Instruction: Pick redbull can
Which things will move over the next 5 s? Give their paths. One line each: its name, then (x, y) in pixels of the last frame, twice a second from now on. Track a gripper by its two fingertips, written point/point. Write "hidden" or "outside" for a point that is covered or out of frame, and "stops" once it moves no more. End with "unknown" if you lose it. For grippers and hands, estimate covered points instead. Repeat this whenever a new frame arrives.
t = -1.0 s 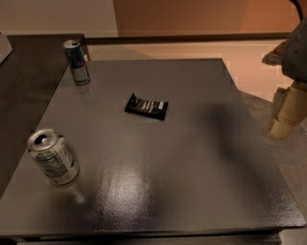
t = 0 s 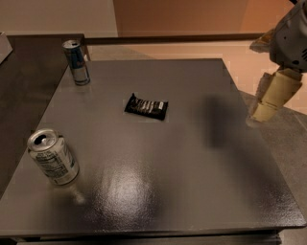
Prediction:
robot gripper: (251, 123)/(258, 91) (222, 107)/(229, 78) (194, 96)/(201, 68) (168, 87)/(177, 62) (141, 81)/(152, 56) (122, 73)/(134, 50) (108, 66)/(122, 44) (109, 64)/(122, 43) (107, 63)/(121, 43) (101, 66)/(114, 46) (96, 68)/(107, 49)

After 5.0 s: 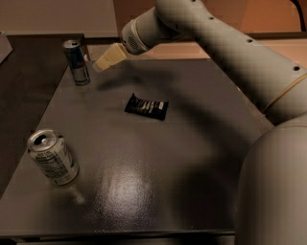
blue and silver Red Bull can: (77, 63) (77, 63) (77, 63) (77, 63) (77, 63) (77, 62) (77, 61) (78, 60) (80, 56) (83, 51) (87, 45)
robot gripper: (96, 68)/(107, 49) (91, 67)/(102, 48) (84, 65)/(95, 47) (77, 67)/(87, 49) (71, 70)/(81, 51) (68, 67)/(77, 51) (66, 64)/(73, 52) (65, 61)/(71, 52) (67, 58)/(72, 48) (70, 53)/(76, 43) (73, 48)/(79, 38)

